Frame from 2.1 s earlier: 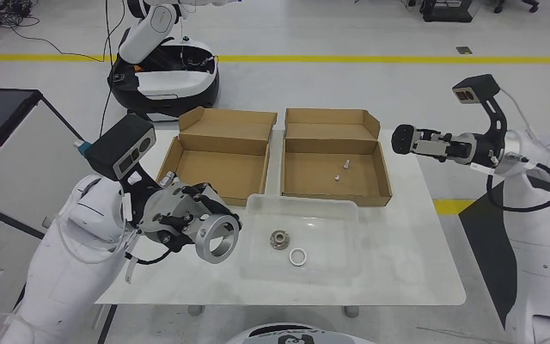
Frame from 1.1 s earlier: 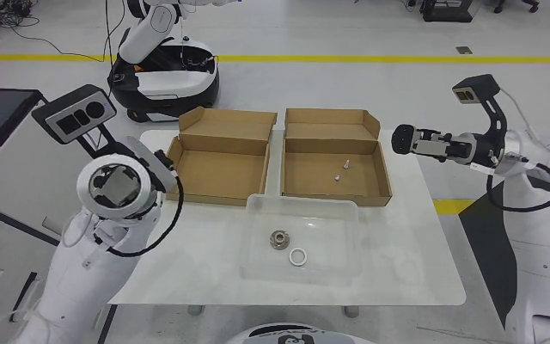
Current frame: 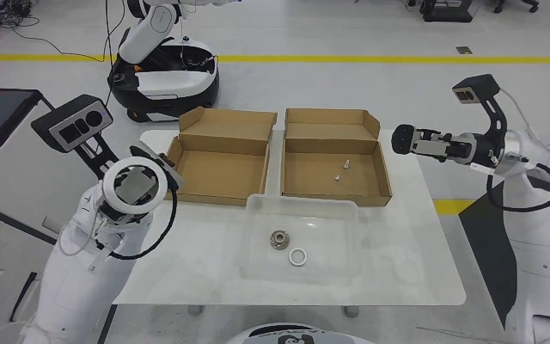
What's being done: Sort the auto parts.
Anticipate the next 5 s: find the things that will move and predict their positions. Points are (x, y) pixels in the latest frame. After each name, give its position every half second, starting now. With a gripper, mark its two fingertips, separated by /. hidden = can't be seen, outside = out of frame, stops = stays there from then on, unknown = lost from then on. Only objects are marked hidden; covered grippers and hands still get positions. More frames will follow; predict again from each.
white ring: (135, 185) (150, 187) (165, 189) (167, 188) (170, 183) (230, 173) (262, 151) (275, 132) (252, 139) (236, 150) (234, 162)
robot's left gripper: (159, 167)/(157, 168) (202, 172)/(202, 173) (191, 173)/(189, 175) (188, 171)/(187, 172) (188, 171)/(187, 172) (246, 156)/(246, 157) (273, 141)/(273, 141) (277, 126)/(277, 126) (246, 138)/(247, 138) (232, 148)/(232, 148) (223, 160)/(223, 160)

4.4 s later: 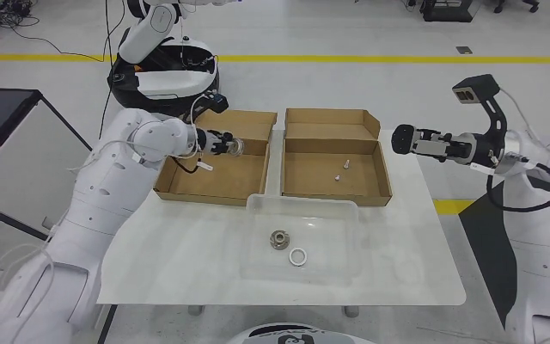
white ring: (236, 147) (234, 160) (232, 172) (234, 175) (231, 173) (230, 173) hidden hidden hidden hidden hidden
robot's left gripper: (233, 146)/(233, 146) (226, 156)/(226, 157) (227, 172)/(227, 172) (230, 171)/(230, 172) (222, 153)/(241, 172) (240, 134)/(266, 170) (258, 154)/(283, 197) (268, 166)/(291, 214) (295, 180)/(312, 232) (306, 183)/(317, 237) (310, 191)/(312, 245)

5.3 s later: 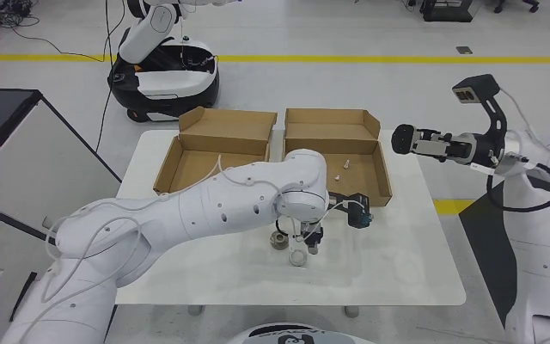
white ring: (297, 256) (297, 256) (297, 256) (297, 256) (298, 257) (302, 257) (306, 256) (307, 255) (309, 250) (313, 237) (317, 220)
robot's left gripper: (315, 202)/(312, 257) (317, 212)/(313, 266) (311, 230)/(310, 262) (304, 237)/(304, 263) (299, 238)/(301, 262) (303, 236)/(304, 258) (307, 237)/(308, 258) (304, 240)/(305, 257) (307, 247)/(307, 248) (308, 228)/(308, 228) (307, 219)/(307, 220)

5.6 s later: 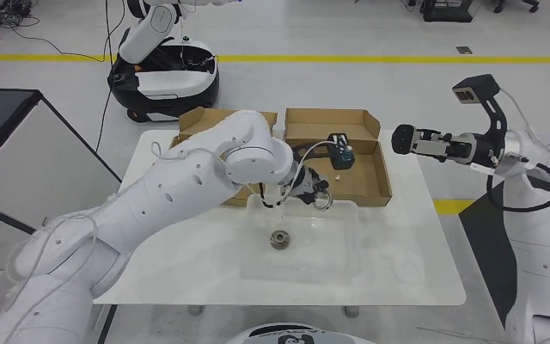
white ring: (322, 200) (297, 204) (274, 209) (257, 220) (228, 221) (150, 188) (242, 199) (192, 178) (217, 188) (224, 192) (205, 187)
robot's left gripper: (320, 194)/(320, 195) (292, 194)/(292, 195) (285, 202)/(285, 203) (282, 207)/(282, 208) (252, 210)/(250, 211) (181, 173)/(179, 174) (261, 188)/(259, 189) (218, 166)/(216, 167) (244, 175)/(243, 176) (233, 174)/(231, 175) (230, 176)/(228, 177)

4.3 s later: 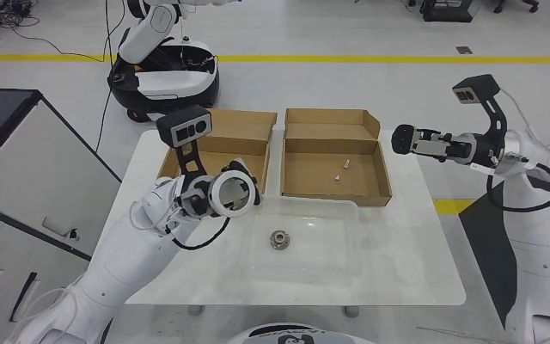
white ring: (232, 193) (213, 189) (205, 187) (232, 155) (268, 115) (280, 90) (269, 102) (254, 124) (238, 141) (221, 157) (216, 166)
robot's left gripper: (253, 183)/(252, 184) (230, 176)/(228, 177) (230, 176)/(228, 177) (234, 154)/(232, 155) (286, 117)/(286, 117) (283, 78)/(284, 78) (264, 111)/(265, 111) (247, 129)/(248, 129) (227, 142)/(228, 143) (212, 157)/(213, 157) (209, 169)/(209, 169)

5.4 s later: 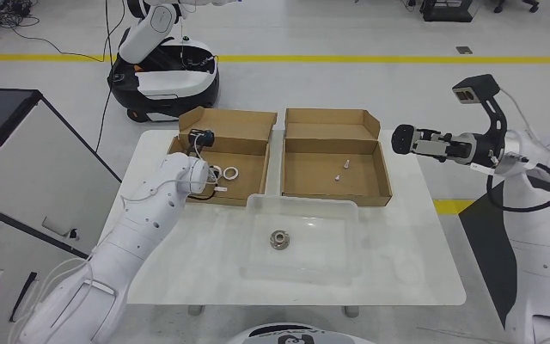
robot's left gripper: (209, 173)/(209, 173) (203, 173)/(211, 174) (190, 167)/(218, 171) (198, 151)/(245, 165) (205, 150)/(253, 164) (218, 155)/(265, 182) (263, 174)/(302, 216) (270, 184)/(301, 231) (275, 204)/(298, 253) (283, 210)/(290, 263) (286, 209)/(287, 262)

